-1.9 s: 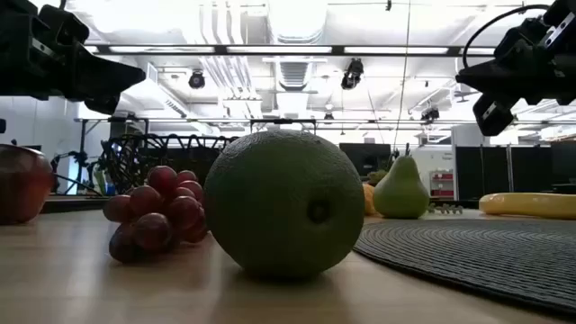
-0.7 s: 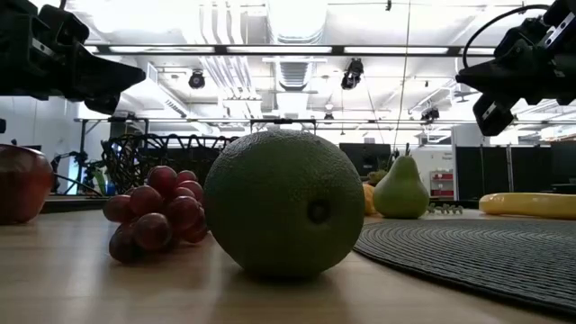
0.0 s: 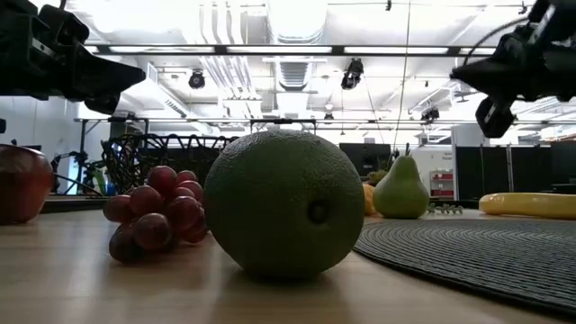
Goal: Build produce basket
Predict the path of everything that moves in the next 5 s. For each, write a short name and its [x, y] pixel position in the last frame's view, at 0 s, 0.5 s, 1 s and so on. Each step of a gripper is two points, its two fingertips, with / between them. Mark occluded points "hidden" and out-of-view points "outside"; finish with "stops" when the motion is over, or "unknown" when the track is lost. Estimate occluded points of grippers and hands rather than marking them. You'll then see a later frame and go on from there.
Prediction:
black wire basket: [184, 169] [184, 169] [184, 169] [184, 169] [197, 167] [261, 146] [343, 84] [424, 65] [479, 108] [489, 131] [491, 129]
robot's right gripper: [444, 104]/[444, 104] [419, 86]/[419, 86] [309, 97]/[309, 97] [242, 129]/[240, 130] [240, 164]/[235, 163] [252, 119]/[252, 119] [305, 3]/[305, 4] outside outside outside outside

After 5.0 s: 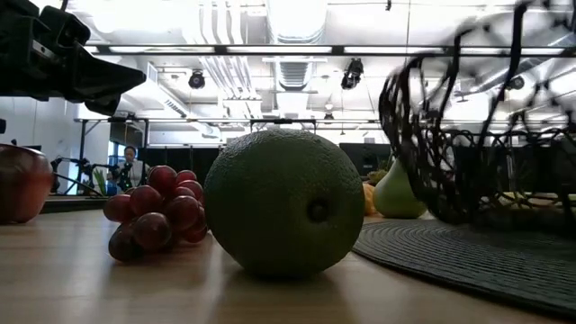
yellow banana: [531, 205] [531, 205] [531, 205] [531, 205] [531, 205] [531, 205] [531, 205] [531, 205] [505, 170] [463, 112] [450, 68]
robot's right gripper: outside outside [399, 1]/[406, 7] [446, 113]/[455, 112] [444, 169]/[455, 166] [465, 188]/[481, 180] [476, 196]/[491, 189] [493, 219]/[511, 212] [478, 216]/[488, 213] [424, 134]/[433, 136] [389, 32]/[394, 42]

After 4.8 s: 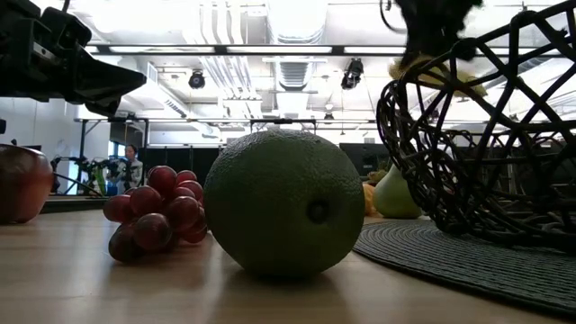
yellow banana: [437, 76] [470, 54] [502, 32] [519, 67] [525, 135] [529, 189] stops
robot's left gripper: [142, 86]/[140, 85] [142, 86]/[140, 85] [142, 86]/[140, 85] [142, 86]/[140, 85] [142, 86]/[140, 85] [142, 86]/[140, 85] [142, 86]/[140, 85] [143, 75]/[141, 74] [141, 29]/[140, 27] [144, 35]/[143, 34] [148, 43]/[147, 41]
robot's right gripper: [397, 74]/[404, 80] outside outside outside/[573, 140] outside/[566, 190] outside/[574, 159] outside/[440, 23] outside [402, 84]/[424, 92] [387, 152]/[403, 154] [381, 170]/[390, 170]

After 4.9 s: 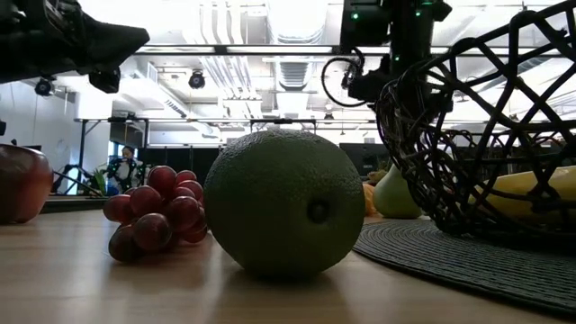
green pear: [400, 188] [403, 188] [405, 188] [408, 187] [408, 187] [398, 107] [493, 13] [518, 60] [542, 108] [558, 147] [539, 151]
robot's right gripper: [382, 167]/[393, 168] [383, 168]/[385, 168] [388, 140]/[388, 140] [386, 159]/[393, 160] [391, 163]/[391, 163] [392, 79]/[392, 79] outside [562, 64]/[562, 64] [559, 117]/[559, 117] [536, 134]/[541, 137] [531, 111]/[546, 124]

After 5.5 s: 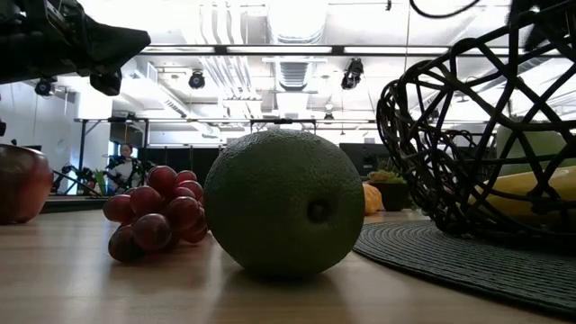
robot's left gripper: [149, 44]/[148, 43] [151, 48]/[150, 46] [163, 54]/[162, 51] [195, 71]/[196, 68] [170, 83]/[171, 81] [58, 104]/[61, 100] [18, 110]/[46, 90] [34, 134]/[46, 111] [58, 128]/[28, 119] [42, 146]/outside [37, 166]/outside
robot's right gripper: [501, 52]/[514, 72] [468, 35]/[478, 53] [460, 41]/[471, 59] [460, 41]/[470, 59] [460, 41]/[469, 58] [442, 39]/[450, 53] [428, 40]/[436, 52] stops

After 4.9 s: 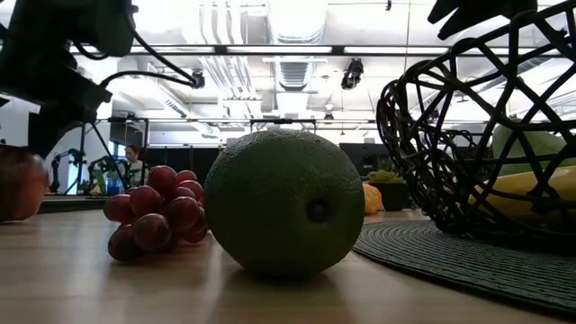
black wire basket: [493, 140] [493, 140] [493, 140] [493, 140] [491, 139] [488, 138] [484, 137] [482, 137] stops
yellow banana: [529, 193] [529, 193] [529, 193] [529, 193] [527, 193] [525, 193] [522, 193] stops
green pear: [532, 153] [532, 153] [532, 153] [532, 153] [529, 154] [525, 155] [524, 160] [526, 158] [519, 156] [510, 156] [511, 156]
red apple: [13, 183] [8, 182] [103, 97] [341, 61] [418, 75] [455, 101] [468, 109] [480, 97] [462, 100] [449, 106] [476, 93]
robot's left gripper: [37, 163]/outside [27, 175]/outside [128, 100]/[96, 81] [342, 67]/[339, 37] [423, 83]/[449, 32] [423, 130]/[465, 83] [417, 130]/[460, 81] [433, 118]/[476, 62] [416, 123]/[458, 71] [400, 127]/[440, 76] [424, 118]/[464, 64]
robot's right gripper: [426, 44]/[434, 55] [424, 41]/[433, 53] [435, 11]/[440, 25] outside/[516, 3] outside outside outside outside outside outside outside

